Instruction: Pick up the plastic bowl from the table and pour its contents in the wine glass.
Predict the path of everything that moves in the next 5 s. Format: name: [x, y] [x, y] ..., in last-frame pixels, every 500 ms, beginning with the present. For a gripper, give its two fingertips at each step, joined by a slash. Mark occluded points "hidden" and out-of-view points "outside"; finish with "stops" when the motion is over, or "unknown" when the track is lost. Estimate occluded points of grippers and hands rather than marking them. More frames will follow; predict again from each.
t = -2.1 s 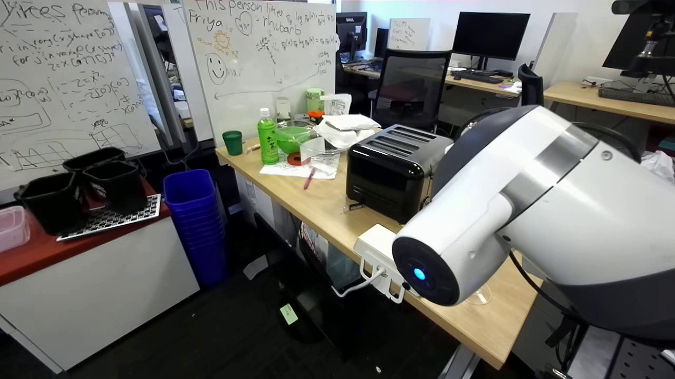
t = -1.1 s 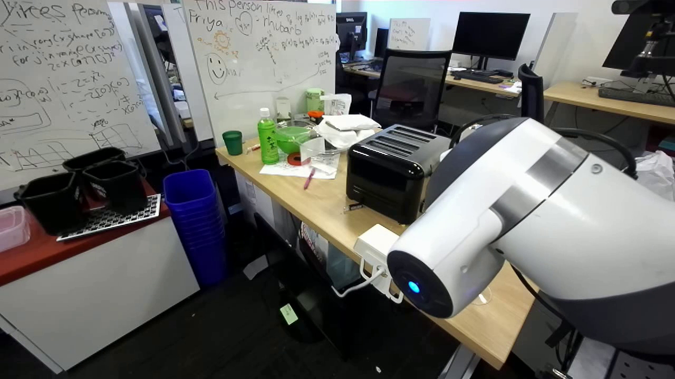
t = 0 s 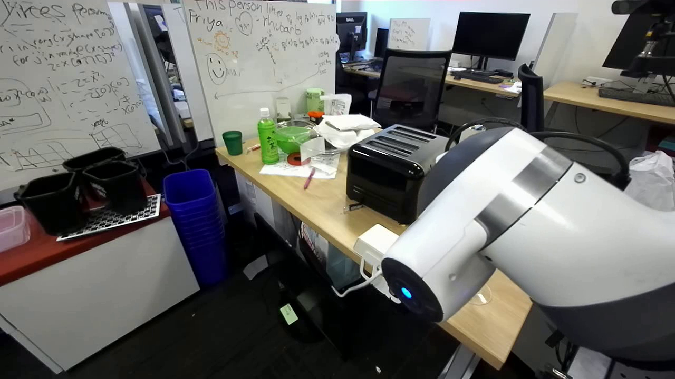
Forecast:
gripper: [534, 159]/[531, 164] [536, 155]/[532, 161] [538, 154]/[535, 159] [535, 157]/[532, 162] [532, 160]/[529, 165] [532, 160]/[529, 165] [533, 159]/[529, 165] [537, 155]/[534, 160] [543, 149]/[540, 155] [545, 146]/[541, 151] [544, 142]/[541, 147]

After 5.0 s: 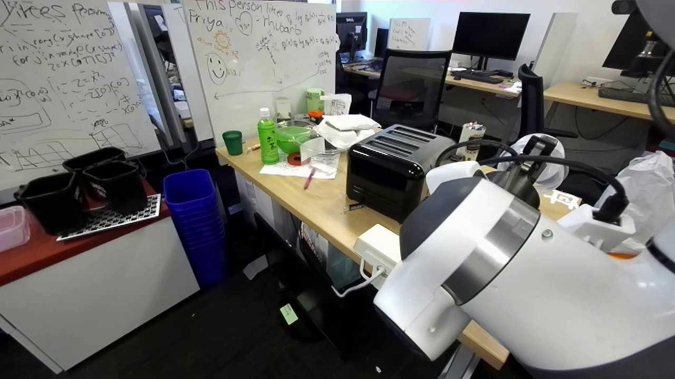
gripper: [544, 142]/[541, 147] [540, 149]/[537, 154] [572, 149]/[567, 153] [575, 161]/[568, 164] [572, 164]/[565, 167] [572, 164]/[565, 167] [553, 178]/[546, 180] [529, 193]/[523, 193] [508, 210]/[503, 208] [500, 221]/[496, 219] [497, 223]/[493, 221]

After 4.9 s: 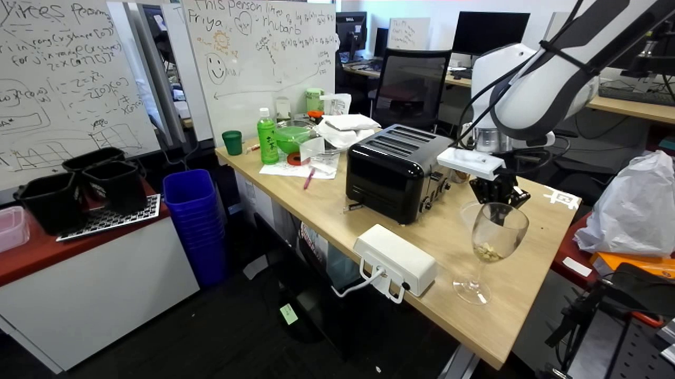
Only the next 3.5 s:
clear plastic bowl: [482, 219] [482, 223] [481, 222] [479, 225] [478, 229] [480, 233] stops
gripper: [497, 222]/[493, 220] [496, 226]/[492, 224] [495, 226]/[491, 224] [486, 225]/[484, 223] [483, 232]/[481, 230] [483, 235]/[479, 230] [486, 230]/[474, 216] [490, 213]/[475, 194]

